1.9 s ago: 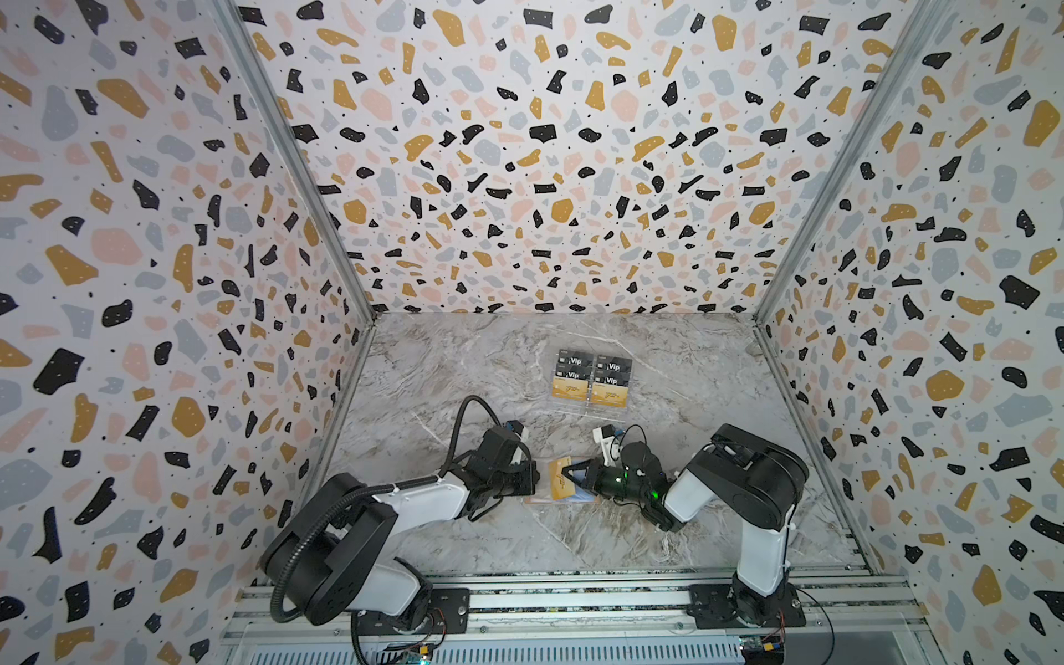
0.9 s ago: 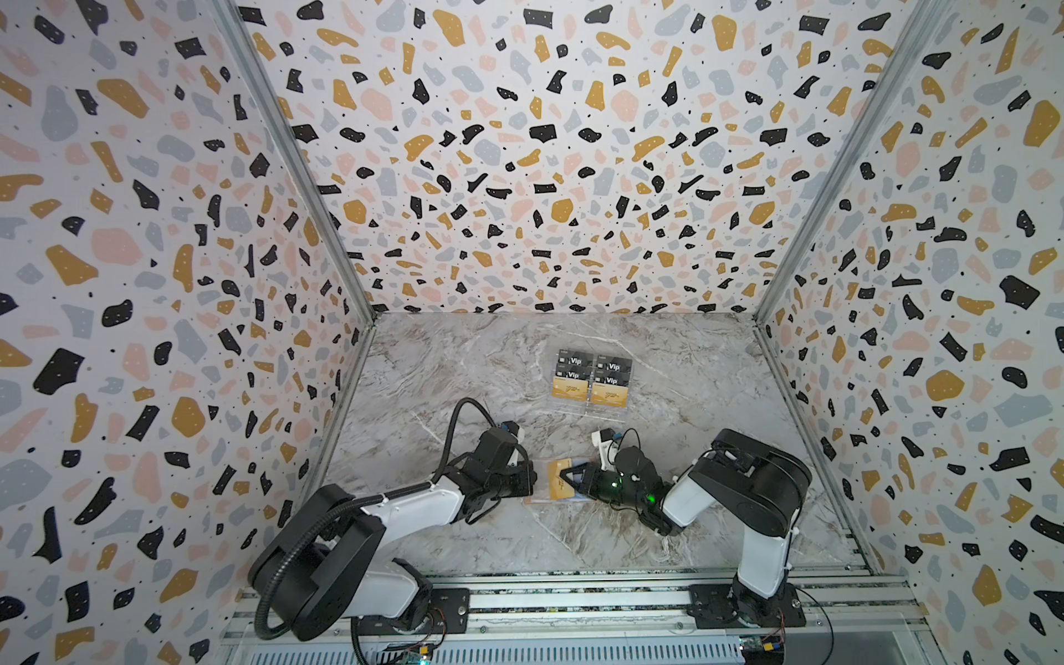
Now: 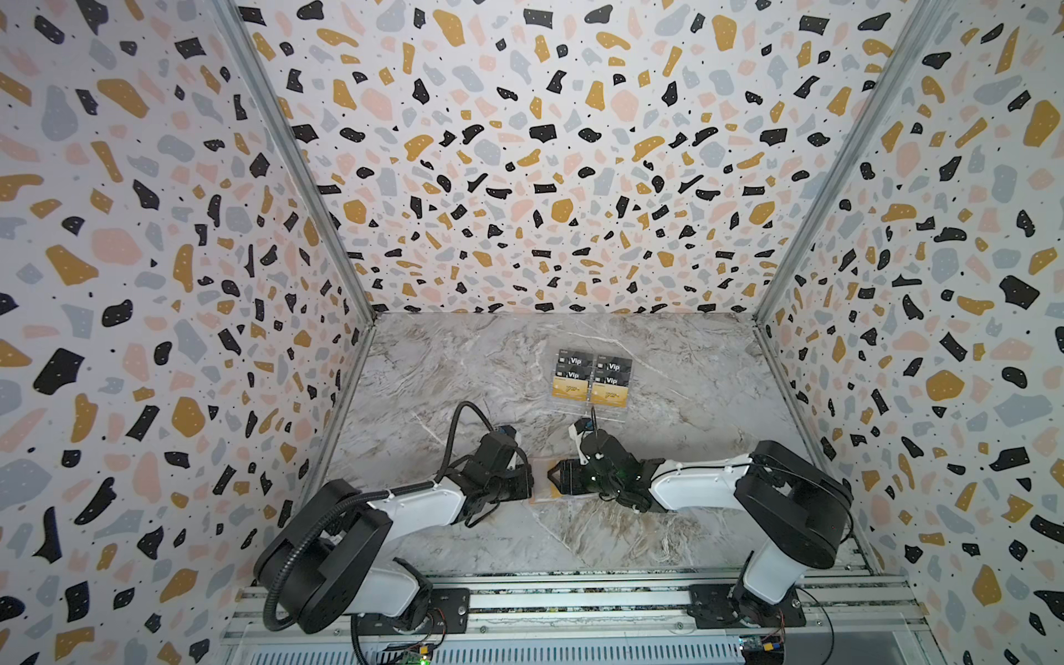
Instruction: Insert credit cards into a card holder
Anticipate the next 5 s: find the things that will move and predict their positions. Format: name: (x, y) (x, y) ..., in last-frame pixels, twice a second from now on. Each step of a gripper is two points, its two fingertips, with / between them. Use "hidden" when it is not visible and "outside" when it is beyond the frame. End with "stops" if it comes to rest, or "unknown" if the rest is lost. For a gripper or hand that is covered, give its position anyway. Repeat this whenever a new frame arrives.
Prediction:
robot's left gripper: (531, 482)/(533, 482) (527, 478)/(535, 477) (520, 476)/(532, 474) (525, 482)/(533, 480) (526, 482)/(533, 481) (526, 482)/(533, 481) (525, 482)/(533, 481) (525, 483)/(530, 481) (522, 483)/(531, 481) (527, 464)/(539, 462) (560, 468)/(571, 466)
robot's right gripper: (550, 473)/(570, 472) (546, 474)/(567, 472) (549, 478)/(571, 475) (543, 479)/(564, 477) (529, 479)/(549, 479) (536, 478)/(556, 478) (541, 481)/(562, 480) (532, 483)/(554, 480) (535, 481)/(558, 478) (559, 461)/(570, 459) (579, 469)/(585, 467)

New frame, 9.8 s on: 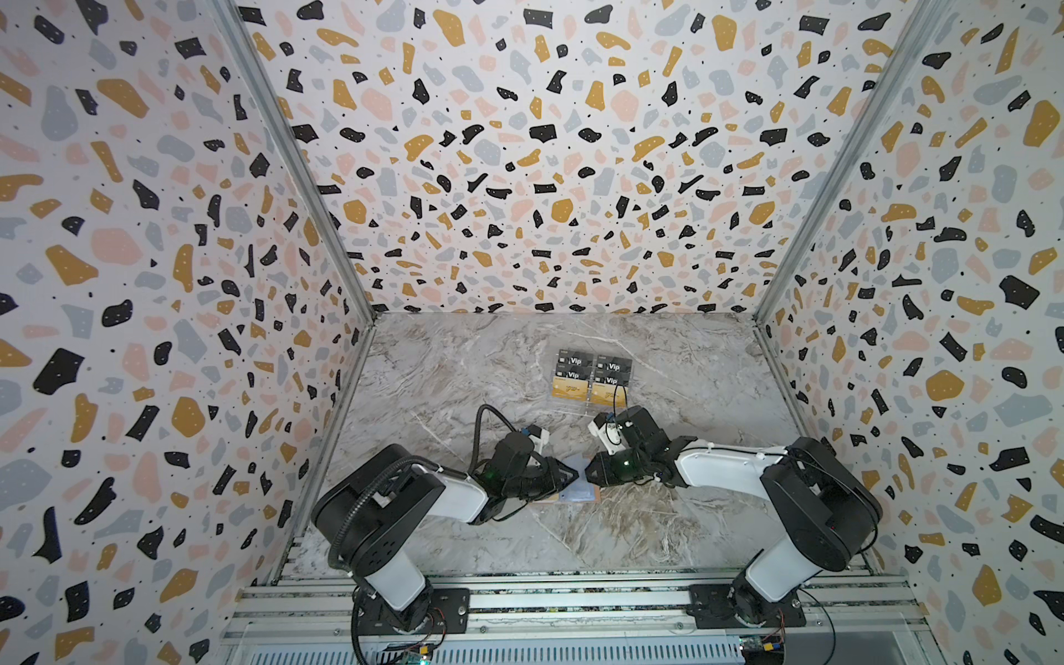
robot's left gripper: (571, 479)/(578, 476) (560, 480)/(573, 476) (546, 469)/(558, 465) (511, 464)/(524, 458) (509, 467)/(522, 463) (537, 476)/(547, 473) (544, 484)/(552, 483) (543, 481)/(552, 480) (525, 459)/(535, 457) stops
robot's right gripper: (582, 477)/(585, 477) (576, 478)/(579, 478) (571, 484)/(574, 484) (558, 483)/(561, 483) (545, 482)/(547, 482) (549, 468)/(551, 468) (563, 472)/(565, 472) (568, 477)/(571, 477) (567, 389)/(577, 385) (588, 375)/(595, 370) (596, 381)/(603, 375)

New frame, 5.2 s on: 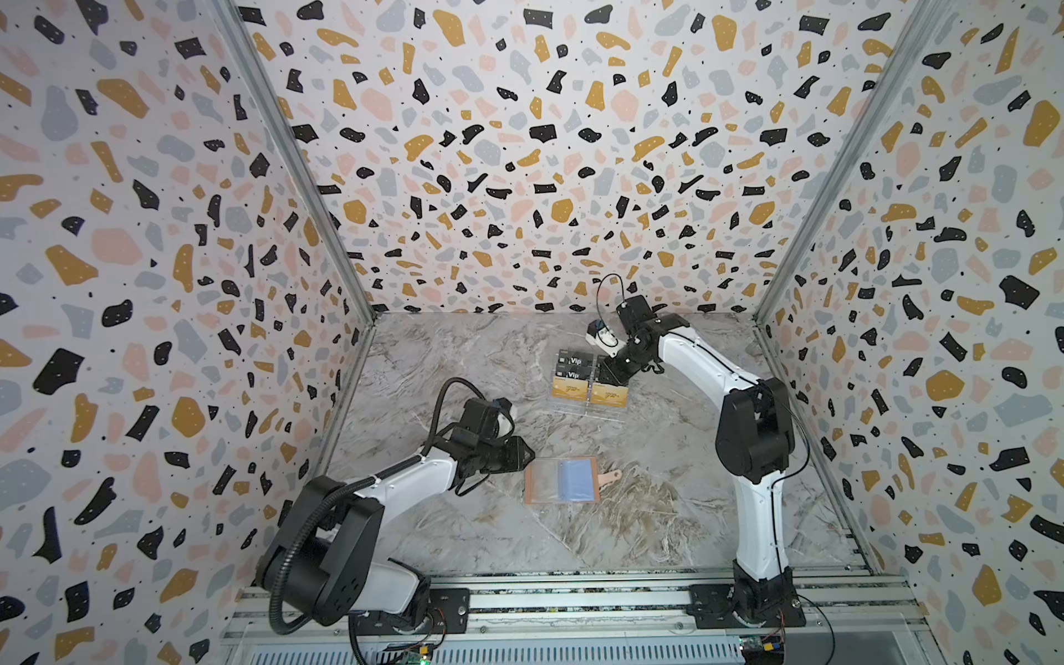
gold credit card: (609, 394) (609, 394) hidden hidden hidden hidden hidden hidden hidden (570, 477) (574, 482)
robot's left gripper: (524, 457)/(534, 456) (525, 459)/(534, 458) (525, 459)/(534, 458) (524, 459)/(534, 458) (523, 459)/(533, 458) (523, 459)/(533, 458) (521, 455)/(531, 454) (516, 454)/(527, 453) (529, 462)/(535, 462) (538, 473)/(538, 473) (542, 472)/(543, 472)
robot's right gripper: (599, 381)/(607, 375) (600, 391)/(608, 385) (597, 398)/(604, 391) (599, 400)/(605, 393) (598, 399)/(603, 393) (600, 396)/(601, 394) (598, 386)/(598, 386) (586, 394)/(586, 394) (571, 478)/(571, 478) (569, 469)/(569, 469) (574, 477)/(574, 477)

